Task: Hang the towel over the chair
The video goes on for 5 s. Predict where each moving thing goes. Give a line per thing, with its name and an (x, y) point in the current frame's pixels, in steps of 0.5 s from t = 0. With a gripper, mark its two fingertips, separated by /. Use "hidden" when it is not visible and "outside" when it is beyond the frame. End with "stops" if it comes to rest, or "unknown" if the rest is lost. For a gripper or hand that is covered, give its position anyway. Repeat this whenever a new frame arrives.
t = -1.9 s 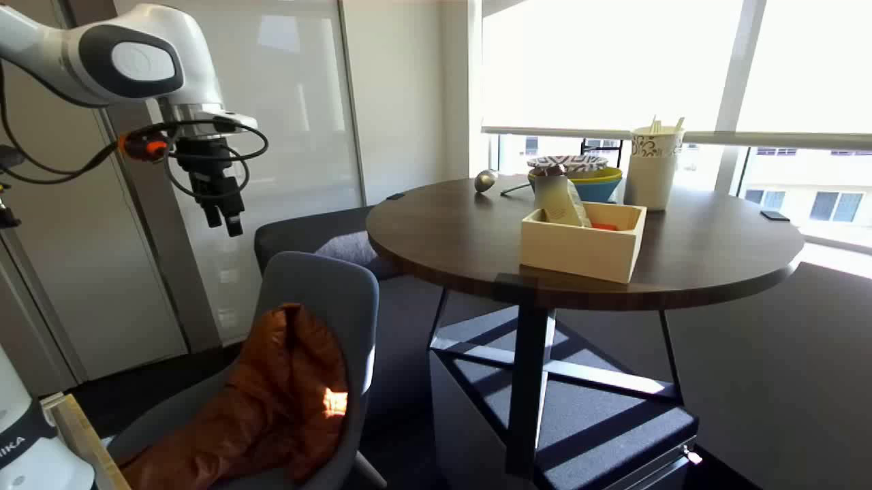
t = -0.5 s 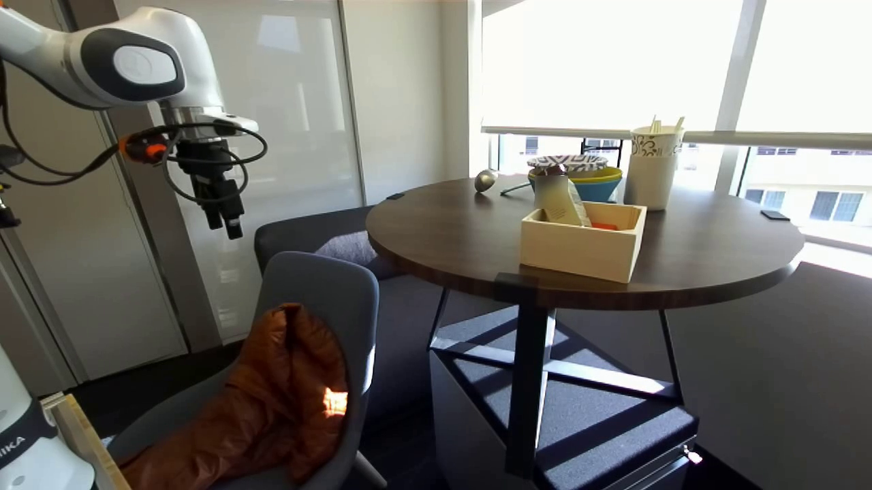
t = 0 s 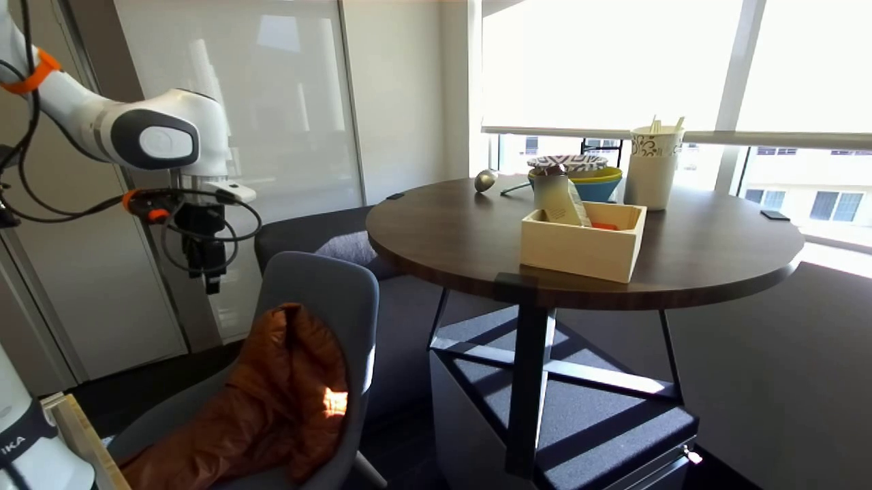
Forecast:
gripper: (214, 291)/(198, 277) (183, 329)/(177, 308) (183, 332)/(181, 309) (202, 334)/(211, 305) (184, 365)/(200, 336) (220, 370)/(235, 340) (222, 377)/(237, 346) (237, 390)/(253, 360) (237, 397)/(251, 371) (247, 388)/(252, 378) (250, 384)/(250, 383)

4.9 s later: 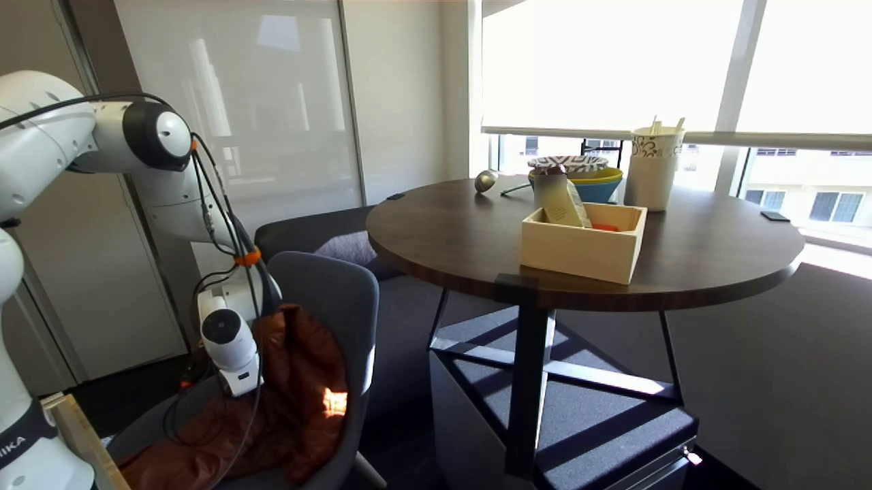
rust-brown quilted jacket: (260, 412) (256, 403) (252, 393) (249, 385) (249, 370) (256, 315) (263, 268) (261, 273) (257, 296) (262, 305) (268, 293)
gripper: (250, 385)/(250, 384) (240, 353)/(241, 352) (240, 293)/(240, 292) (226, 286)/(226, 285) (233, 247)/(232, 246) (243, 166)/(243, 165) (239, 116)/(238, 116) (232, 123)/(232, 122) (240, 151)/(239, 151) (262, 158)/(261, 158) (262, 151)/(261, 151)

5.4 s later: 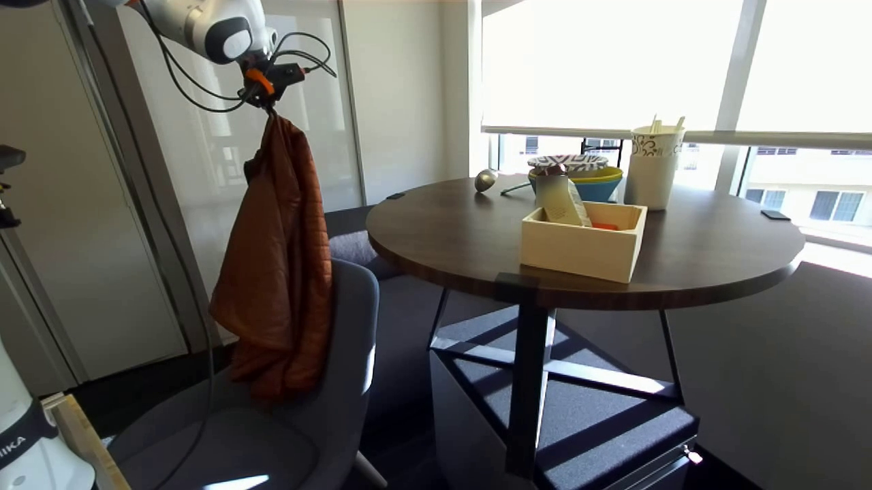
rust-brown quilted jacket: (275, 264) (285, 250) (296, 240) (313, 255) (314, 267) (312, 286) (311, 301) (317, 288) (324, 263) (327, 257) (318, 304)
gripper: (270, 114)/(269, 114) (273, 66)/(273, 66) (304, 83)/(304, 84) (351, 106)/(351, 107) (353, 112)/(353, 113) (367, 156)/(367, 157) (367, 170)/(367, 171) (364, 149)/(364, 149) (364, 105)/(364, 106) (357, 101)/(358, 102) (360, 173)/(360, 174)

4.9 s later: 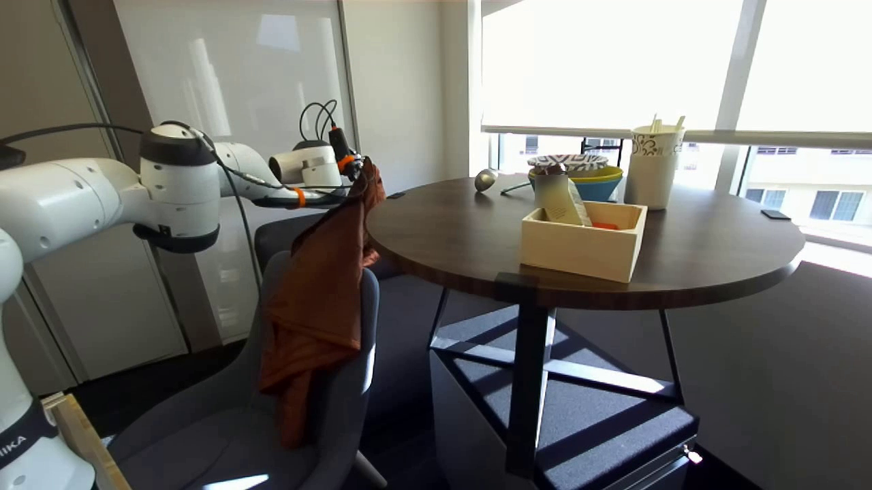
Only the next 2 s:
rust-brown quilted jacket: (319, 298) (315, 320) (314, 323) stops
gripper: (361, 158)/(361, 159) (357, 200)/(357, 201) (353, 191)/(356, 201) (328, 141)/(333, 164) (302, 85)/(304, 114)

